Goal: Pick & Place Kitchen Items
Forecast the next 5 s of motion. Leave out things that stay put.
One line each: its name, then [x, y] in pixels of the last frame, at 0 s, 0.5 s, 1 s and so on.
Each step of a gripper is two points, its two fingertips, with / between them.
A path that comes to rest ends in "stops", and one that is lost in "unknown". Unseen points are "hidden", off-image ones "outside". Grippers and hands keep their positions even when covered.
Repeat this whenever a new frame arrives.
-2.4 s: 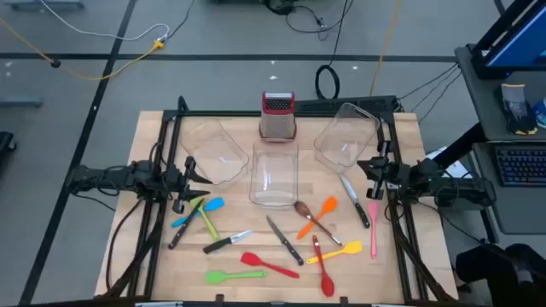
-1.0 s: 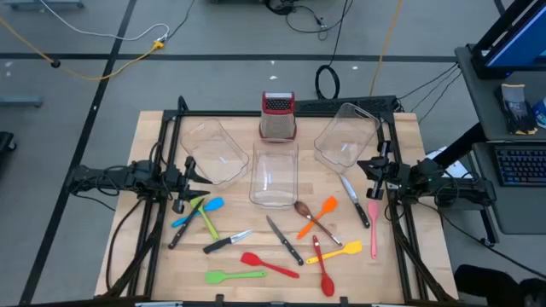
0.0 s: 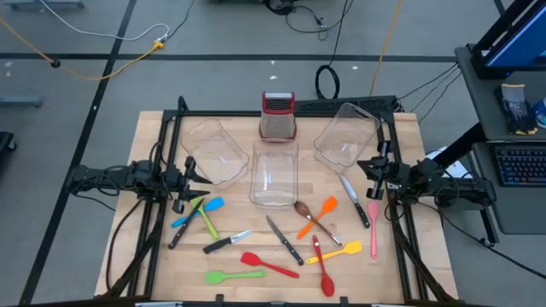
robot's right gripper: [355, 164]/[355, 163] [355, 164]/[355, 163] [355, 164]/[355, 163] [355, 164]/[355, 163] [355, 164]/[355, 163] [355, 164]/[355, 163] [355, 164]/[355, 164] [351, 166]/[351, 166] [348, 181]/[348, 181] [331, 195]/[330, 195] [327, 212]/[327, 212]

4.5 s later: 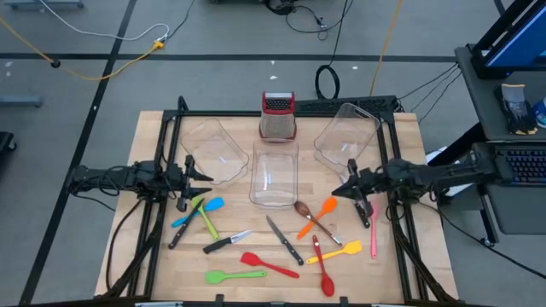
robot's right gripper: [331, 195]/[330, 195] [327, 212]/[327, 212] [334, 232]/[334, 227] [335, 236]/[337, 231] [334, 235]/[336, 230] [331, 236]/[334, 231] [327, 240]/[330, 235] stops

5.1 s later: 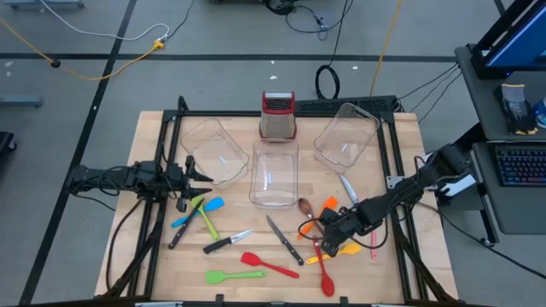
brown wooden spoon: [318, 222] [317, 222] [317, 224] [318, 224] [321, 227] [313, 224] [311, 209] [310, 192] [303, 176] [296, 170] [295, 172]
robot's left gripper: [214, 182]/[213, 190] [214, 182]/[213, 190] [214, 182]/[213, 190] [214, 181]/[213, 190] [214, 180]/[212, 189] [213, 180]/[212, 188] [212, 177]/[210, 185] [213, 169]/[212, 178] [224, 170]/[223, 178] [253, 184]/[252, 194] [285, 186]/[285, 201]
robot's right gripper: [323, 241]/[326, 236] [324, 237]/[327, 232] [325, 234]/[325, 232] [333, 232]/[334, 231] [336, 239]/[337, 237] [318, 233]/[318, 231] [312, 212]/[312, 210] [310, 192]/[312, 190] [304, 175]/[306, 174] [299, 173]/[300, 171] [296, 176]/[298, 174]

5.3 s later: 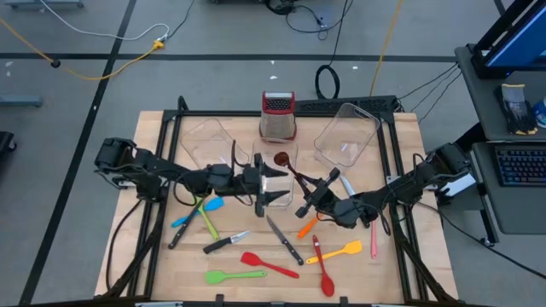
brown wooden spoon: [295, 173] [293, 175] [288, 177] [285, 179] [279, 172] [260, 153] [236, 141] [223, 139] [216, 142] [213, 153] [212, 161]
robot's left gripper: [288, 173]/[290, 190] [289, 169]/[290, 186] [291, 166]/[293, 183] [292, 176]/[292, 177] [289, 174]/[289, 175] [265, 150]/[266, 151] [236, 139]/[237, 140] [222, 135]/[223, 135] [221, 139]/[222, 139] [214, 155]/[214, 155] [216, 158]/[217, 157]
robot's right gripper: [296, 176]/[298, 174] [293, 177]/[294, 176] [289, 181]/[291, 179] [286, 185]/[287, 183] [284, 191]/[286, 187] [292, 200]/[295, 193] [306, 206]/[306, 206] [323, 204]/[323, 204] stops

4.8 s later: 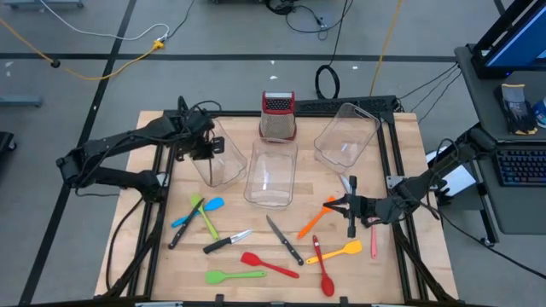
robot's left gripper: [212, 158]/[213, 157] [219, 159]/[220, 159] [219, 167]/[219, 167] [220, 167]/[221, 167] [213, 162]/[214, 162] [213, 161]/[213, 161] [215, 164]/[215, 164] [215, 167]/[216, 167] [216, 166]/[219, 166] [216, 166]/[222, 166] [217, 162]/[222, 162]

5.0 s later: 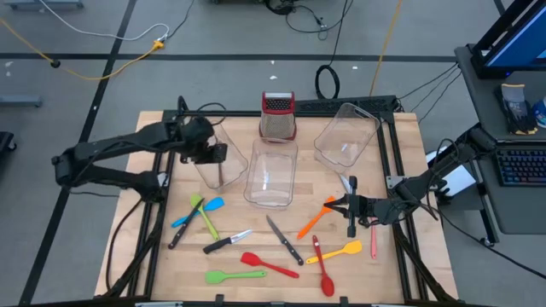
robot's left gripper: [217, 162]/[222, 162] [221, 170]/[225, 173] [235, 184]/[235, 185] [235, 197]/[235, 197] [224, 193]/[224, 194] [222, 191]/[222, 192] [223, 191]/[223, 192] [223, 190]/[223, 190] stops
robot's right gripper: [324, 205]/[324, 205] [324, 205]/[324, 205] [324, 212]/[324, 212] [320, 233]/[320, 233] [310, 242]/[310, 242] [314, 243]/[313, 242] [322, 250]/[316, 244] [323, 248]/[316, 244] [317, 243]/[311, 241] stops

